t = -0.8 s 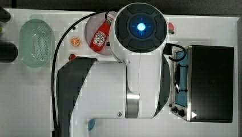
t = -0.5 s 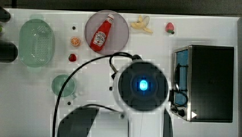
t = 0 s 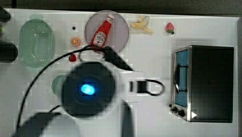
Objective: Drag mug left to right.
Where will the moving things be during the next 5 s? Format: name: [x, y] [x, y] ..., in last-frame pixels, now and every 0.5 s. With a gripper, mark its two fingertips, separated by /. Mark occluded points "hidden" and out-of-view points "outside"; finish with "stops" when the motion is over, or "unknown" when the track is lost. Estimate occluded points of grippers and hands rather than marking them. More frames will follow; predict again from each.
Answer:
green mug: [64, 86] [64, 86] hidden hidden hidden hidden hidden hidden [91, 83] [100, 81] [112, 80]
gripper: [119, 94]/[100, 75] [76, 97]/[57, 88] [71, 95]/[54, 89] [79, 90]/[63, 87] [85, 90]/[70, 89] [80, 88]/[73, 87] [85, 87]/[80, 86] [96, 85]/[91, 85] [107, 83]/[101, 82] [114, 82]/[109, 81] [126, 80]/[121, 80]

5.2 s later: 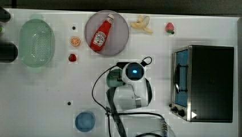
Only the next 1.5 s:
green mug: [118, 79] [128, 80] [131, 81] [131, 81]
gripper: [132, 80]/[127, 80] [143, 82]/[138, 82] [153, 83]/[139, 82] [152, 74]/[134, 62]

